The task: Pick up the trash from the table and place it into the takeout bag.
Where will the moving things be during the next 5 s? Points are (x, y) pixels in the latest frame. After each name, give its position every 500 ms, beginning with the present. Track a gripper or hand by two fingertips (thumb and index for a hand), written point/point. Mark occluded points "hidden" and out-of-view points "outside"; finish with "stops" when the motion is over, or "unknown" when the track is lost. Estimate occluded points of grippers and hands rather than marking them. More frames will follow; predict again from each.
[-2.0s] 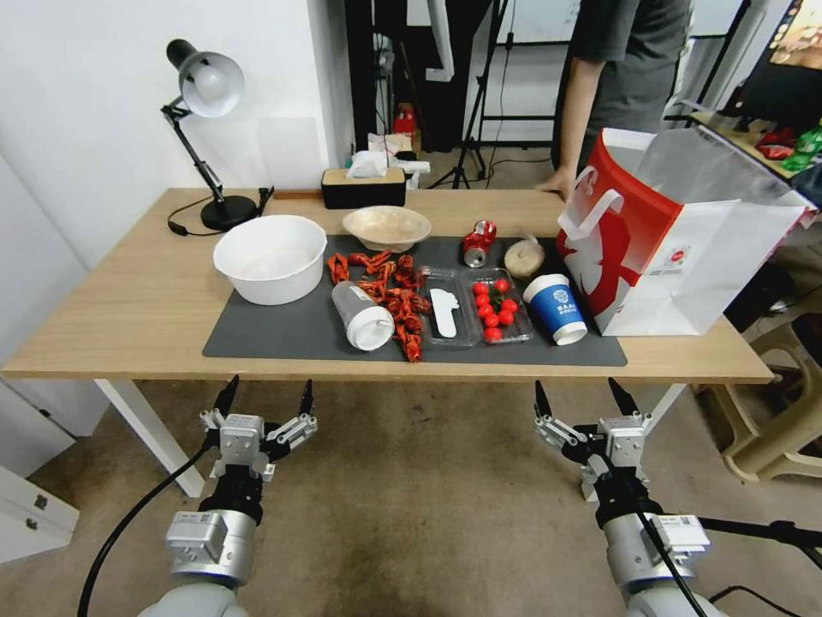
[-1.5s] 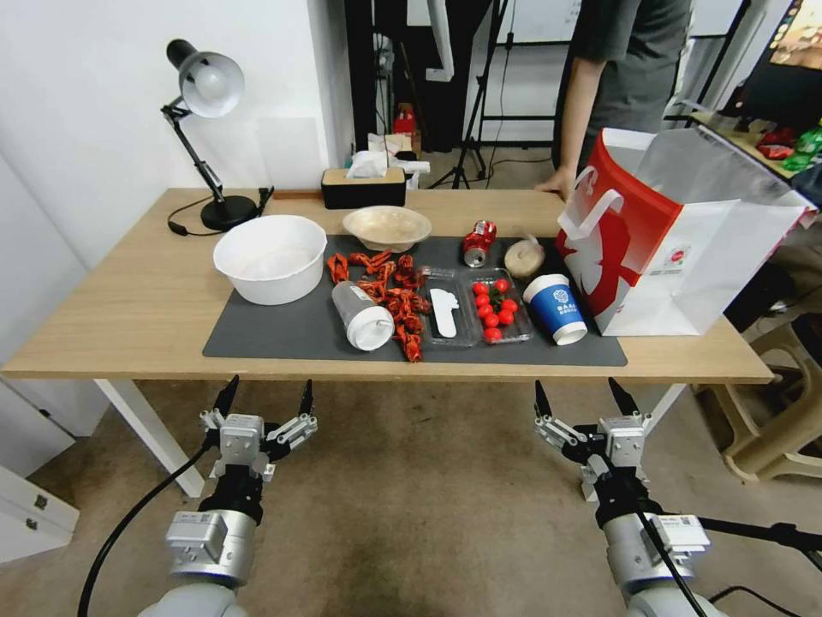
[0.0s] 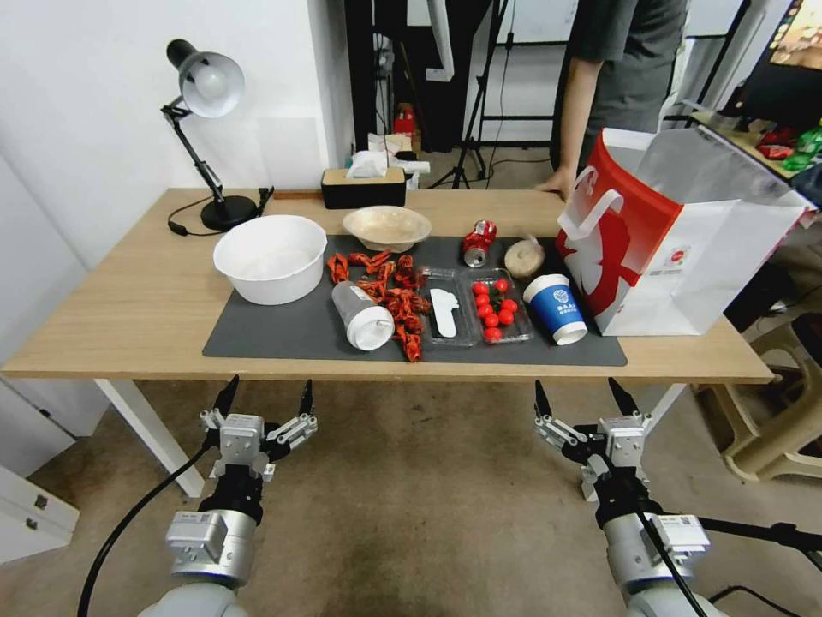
person's hand: (556, 188)/(534, 188) (556, 188)/(534, 188) (556, 188)/(534, 188) (556, 188)/(534, 188) (556, 188)/(534, 188) (555, 188)/(534, 188) (555, 186)/(534, 186) (555, 186)/(534, 186) (540, 146)/(525, 153) (522, 97)/(516, 114) (530, 123)/(527, 137)
robot's left gripper: (239, 378)/(309, 381) (233, 339)/(301, 343) (196, 281)/(262, 282) (246, 333)/(301, 339) (240, 332)/(298, 339) (238, 331)/(296, 340) (238, 332)/(296, 341) (236, 338)/(294, 346) (233, 338)/(292, 346) (233, 336)/(291, 344) (228, 336)/(287, 341)
robot's right gripper: (611, 378)/(539, 380) (618, 355)/(549, 354) (615, 378)/(549, 375) (644, 365)/(573, 356) (645, 357)/(572, 354) (634, 356)/(563, 355) (618, 299)/(558, 307) (598, 292)/(547, 299) (578, 300)/(530, 304) (571, 309)/(535, 311) (564, 311)/(548, 311)

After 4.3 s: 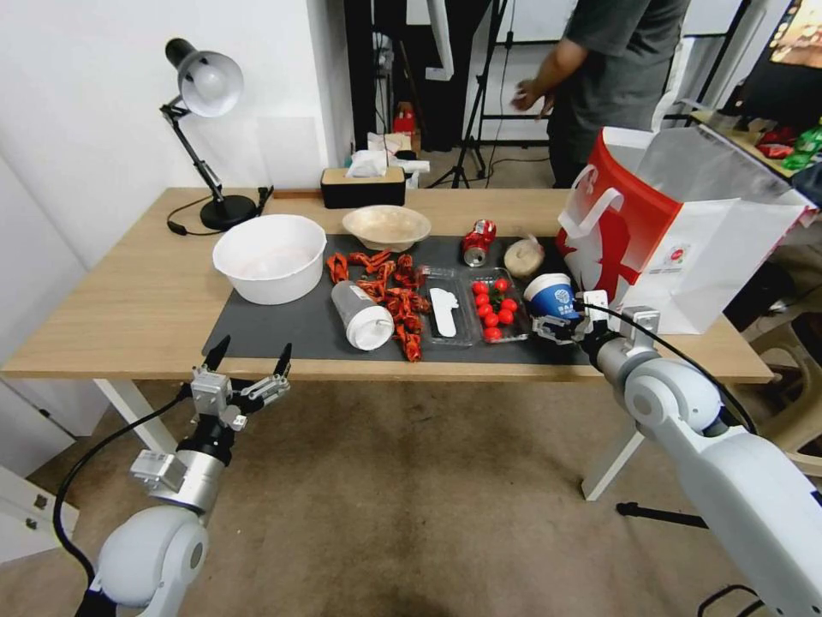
blue paper cup: (555, 308) (558, 307) (564, 295) (625, 186) (755, 113) (733, 144) hidden hidden hidden hidden hidden
person's hand: (519, 85)/(511, 103) (527, 115)/(524, 130) (532, 128)/(529, 143) stops
robot's left gripper: (231, 337)/(289, 345) (232, 337)/(290, 343) (223, 333)/(283, 338) (220, 333)/(280, 337) (220, 333)/(281, 338) (222, 331)/(283, 336) (219, 330)/(281, 335) (215, 327)/(278, 331) (214, 330)/(276, 334) (223, 335)/(283, 340) (224, 343)/(283, 348)
robot's right gripper: (573, 305)/(529, 308) (566, 311)/(544, 312) (564, 301)/(552, 302) (609, 190)/(593, 193) (754, 121)/(737, 120) (745, 151)/(709, 149) (758, 160)/(688, 158) (756, 120)/(679, 120) (695, 208)/(618, 214) (685, 329)/(613, 330) (658, 379)/(593, 376)

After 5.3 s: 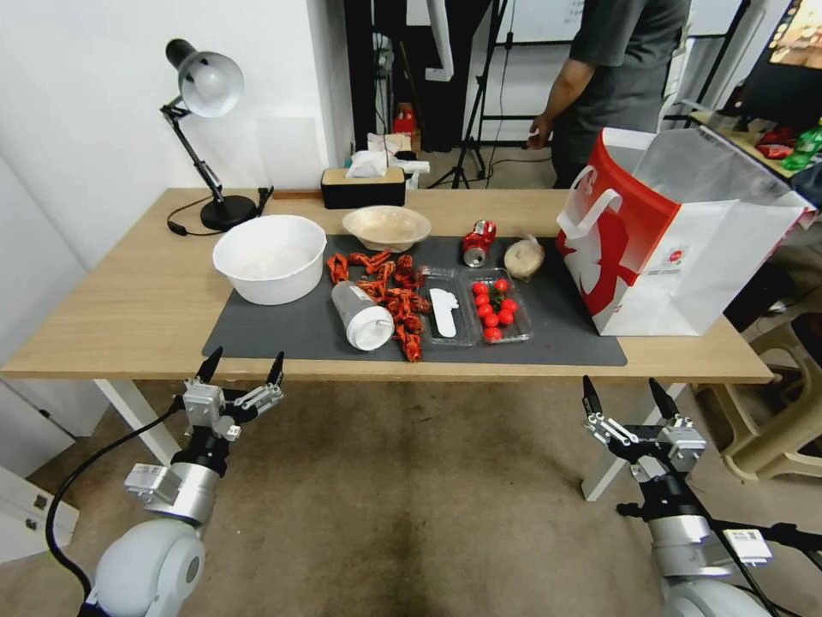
round beige bun in plastic wrap: (524, 257) (524, 257) (524, 257) (524, 257) (524, 257) (524, 257) (524, 257) (524, 257) (527, 253) (526, 240) (530, 195)
robot's left gripper: (224, 349)/(282, 354) (229, 356)/(287, 361) (234, 357)/(292, 364) (236, 358)/(294, 364) (231, 360)/(288, 364) (231, 366)/(289, 370) (229, 365)/(286, 369) stops
robot's right gripper: (654, 377)/(589, 374) (645, 371)/(581, 370) (598, 317)/(539, 326) (565, 269)/(515, 284) (560, 256)/(509, 260) (559, 248)/(507, 246) (558, 253)/(509, 249) (556, 260)/(508, 256) (544, 260)/(520, 257) (529, 236)/(528, 236) (525, 213)/(524, 213)

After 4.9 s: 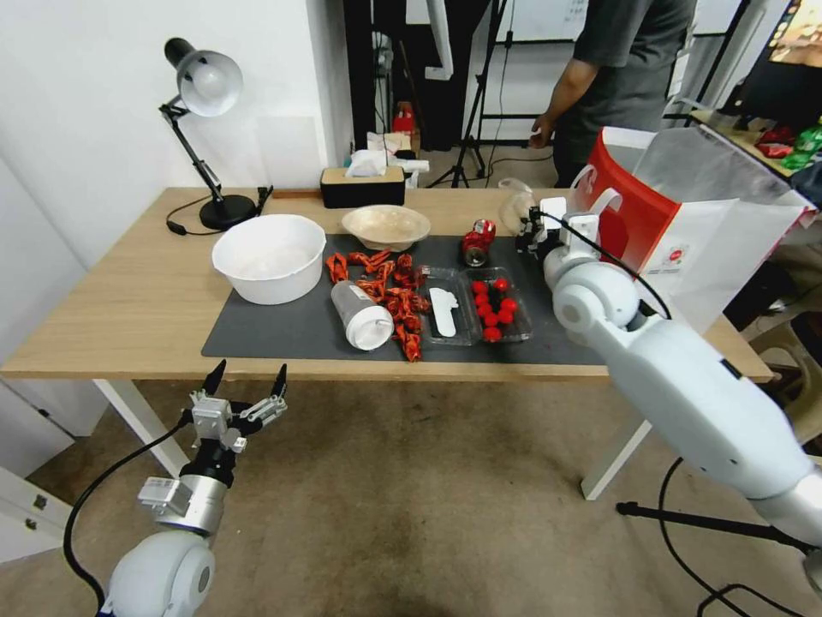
round beige bun in plastic wrap: (520, 211) (568, 131) (714, 103) hidden hidden hidden hidden hidden hidden hidden hidden
robot's right gripper: (525, 214)/(525, 214) (622, 107)/(621, 108) (725, 114)/(725, 114) (735, 139)/(693, 137) (767, 141)/(682, 138) (685, 162)/(608, 168) (632, 259)/(563, 270) (631, 332)/(564, 342) (631, 361)/(567, 363) (630, 380)/(566, 379) (628, 387)/(565, 385)

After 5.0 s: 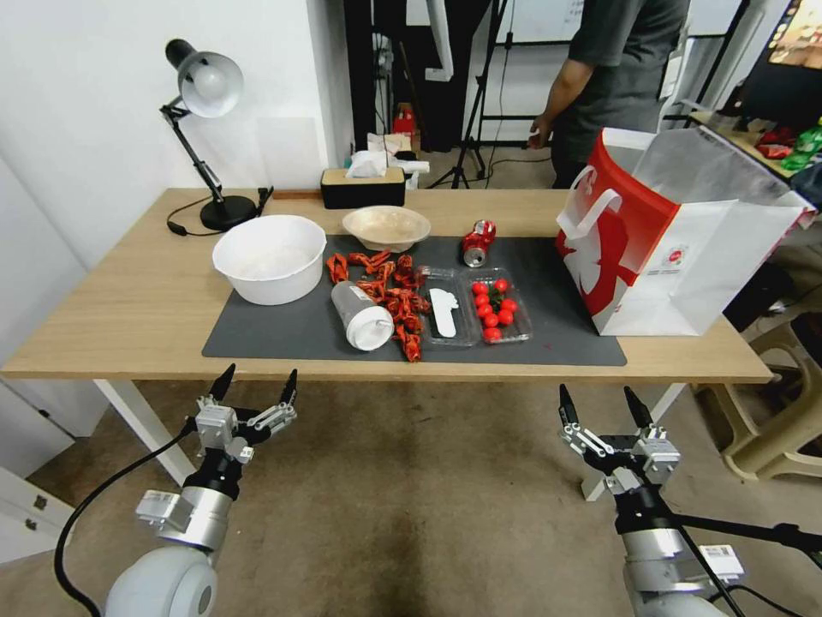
crushed red soda can: (478, 243) (478, 243) (478, 243) (478, 243) (478, 243) (478, 243) (478, 243) (478, 243) (479, 240) (488, 207) (549, 146)
robot's right gripper: (628, 387)/(565, 385) (625, 385)/(563, 383) (590, 335)/(531, 340) (564, 269)/(513, 273) (541, 230)/(491, 231) (518, 231)/(472, 228) (512, 240)/(467, 237) (508, 251)/(465, 247) (497, 252)/(474, 249) (502, 214)/(478, 213) (575, 156)/(543, 158)

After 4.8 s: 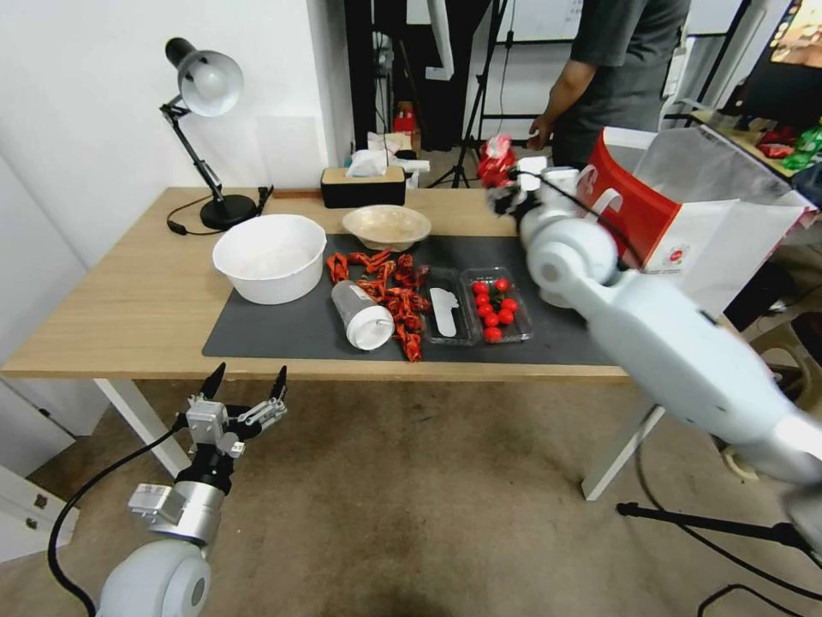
crushed red soda can: (498, 165) (618, 125) (690, 116) hidden hidden hidden hidden hidden hidden hidden hidden
robot's left gripper: (226, 364)/(284, 367) (231, 365)/(289, 367) (233, 365)/(290, 367) (235, 364)/(292, 365) (236, 367)/(294, 369) (235, 366)/(293, 368) (235, 364)/(293, 367) (238, 363)/(295, 367) (242, 368)/(299, 371) (246, 369)/(303, 372) (249, 362)/(305, 366)
robot's right gripper: (531, 171)/(502, 172) (666, 140)/(627, 141) (730, 146)/(685, 145) (759, 155)/(674, 153) (740, 136)/(654, 137) (682, 182)/(604, 184) (675, 257)/(602, 255) (656, 325)/(589, 320) (646, 369)/(583, 360) (647, 376)/(584, 367) (636, 380)/(573, 372)

